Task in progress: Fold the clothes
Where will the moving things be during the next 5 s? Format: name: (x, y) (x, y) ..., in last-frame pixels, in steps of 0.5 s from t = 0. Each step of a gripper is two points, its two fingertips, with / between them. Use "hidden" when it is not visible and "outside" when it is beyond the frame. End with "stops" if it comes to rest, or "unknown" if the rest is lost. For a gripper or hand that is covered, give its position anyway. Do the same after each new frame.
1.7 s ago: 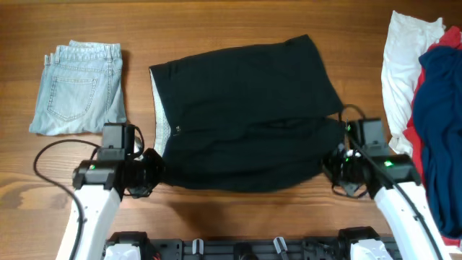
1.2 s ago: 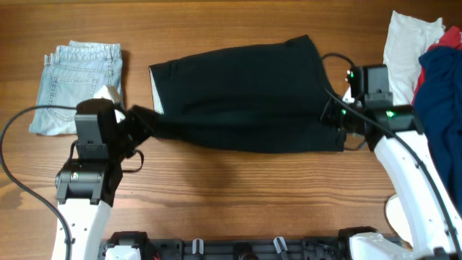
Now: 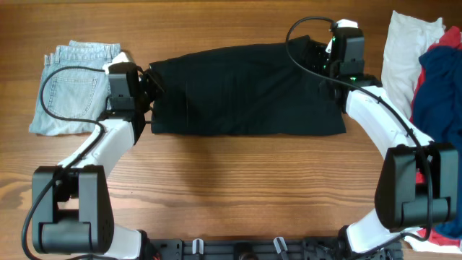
black shorts: (250, 91) (250, 99) (251, 107) (252, 115) (253, 120) (254, 123) (254, 123) (254, 122) stops
robot's left gripper: (146, 81)/(158, 72) (146, 104)/(163, 92) (163, 114)/(168, 111) (170, 147)/(170, 147) (164, 156)/(164, 156) (164, 156)/(164, 156) (164, 156)/(164, 156) (164, 156)/(164, 156) (164, 155)/(164, 155) (160, 145)/(166, 139) (157, 143)/(168, 133)
robot's right gripper: (305, 45)/(337, 53) (307, 96)/(339, 104) (303, 109)/(334, 118) (328, 142)/(328, 142) (322, 125)/(341, 131) (303, 84)/(327, 93) (301, 84)/(315, 92) (311, 75)/(311, 75) (309, 60)/(311, 61) (303, 91)/(314, 96) (309, 83)/(323, 92)

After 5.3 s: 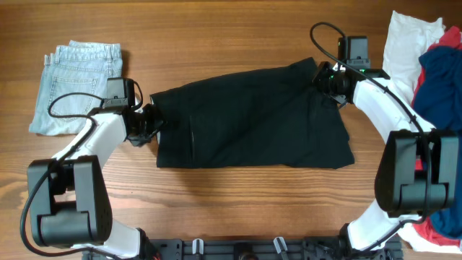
black shorts: (254, 119) (254, 119) (254, 119) (255, 113) (255, 110) (255, 111) (256, 111) (256, 112) (253, 118) (245, 131) (228, 128)
robot's left gripper: (152, 133)/(167, 120) (155, 120)/(171, 108) (156, 122)/(172, 110) (155, 123)/(171, 111) (155, 123)/(170, 111) (155, 122)/(167, 113) (155, 127)/(169, 117) (156, 136)/(179, 120) (195, 142)/(197, 141) (171, 156)/(171, 156) (165, 130)/(165, 130)
robot's right gripper: (313, 78)/(327, 88) (311, 74)/(326, 87) (315, 87)/(315, 87) (319, 62)/(319, 62) (311, 50)/(311, 51) (303, 55)/(310, 60) (324, 71)/(345, 91) (294, 87)/(325, 98) (274, 101)/(306, 108) (269, 129)/(269, 129) (229, 151)/(230, 151)

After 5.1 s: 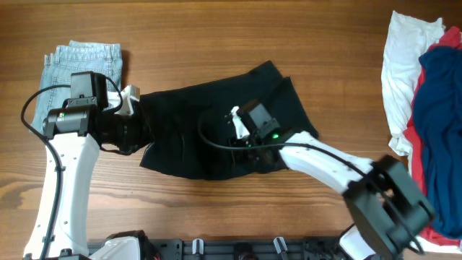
black shorts: (225, 127) (220, 133) (228, 132) (248, 131) (250, 131) (250, 131) (249, 131) (249, 131) (255, 132) stops
robot's left gripper: (166, 130)/(166, 130) (166, 128)/(167, 127) (170, 120)/(171, 119) (217, 111)/(219, 110) (254, 111)/(257, 111) (255, 118)/(277, 117) (202, 97)/(227, 89) (198, 105)/(223, 97) (200, 172)/(209, 169) (198, 108)/(232, 105) (213, 104)/(238, 104)
robot's right gripper: (226, 154)/(226, 154) (195, 170)/(196, 169) (273, 139)/(278, 140) (272, 145)/(275, 145) (272, 145)/(275, 145) (274, 147)/(276, 147) (296, 111)/(304, 112) (274, 153)/(282, 153) (278, 135)/(297, 136) (298, 107)/(321, 108) (297, 120)/(320, 121)

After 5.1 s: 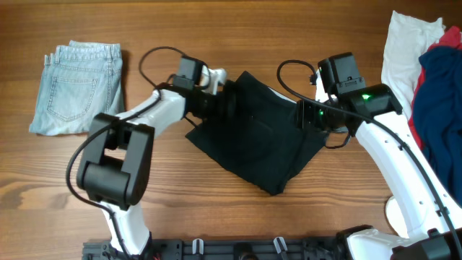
black shorts: (257, 132) (240, 131) (112, 70) (95, 74) (90, 80) stops
robot's left gripper: (224, 110)/(245, 111) (220, 119)/(221, 119) (80, 57)/(81, 57) (31, 69)/(51, 59) (57, 80)/(88, 62) (156, 109)/(190, 104) (151, 114)/(192, 116) (144, 120)/(186, 121) stops
robot's right gripper: (297, 120)/(320, 121) (298, 123)/(321, 124) (298, 124)/(320, 125) (297, 124)/(320, 125) (286, 117)/(322, 118) (284, 97)/(320, 97) (317, 125)/(358, 125) (322, 136)/(364, 138) (344, 145)/(385, 152) (319, 137)/(359, 128) (307, 142)/(343, 132)

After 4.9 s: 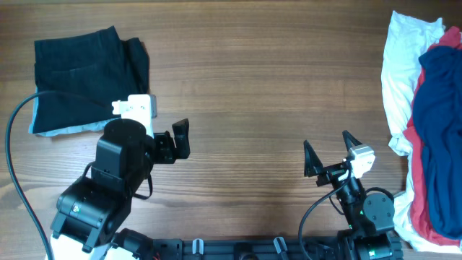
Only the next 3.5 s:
robot's left gripper: (144, 121)/(186, 121) (144, 121)/(186, 121) (116, 153)/(157, 147) (128, 137)/(163, 136) (130, 138)/(166, 139) stops

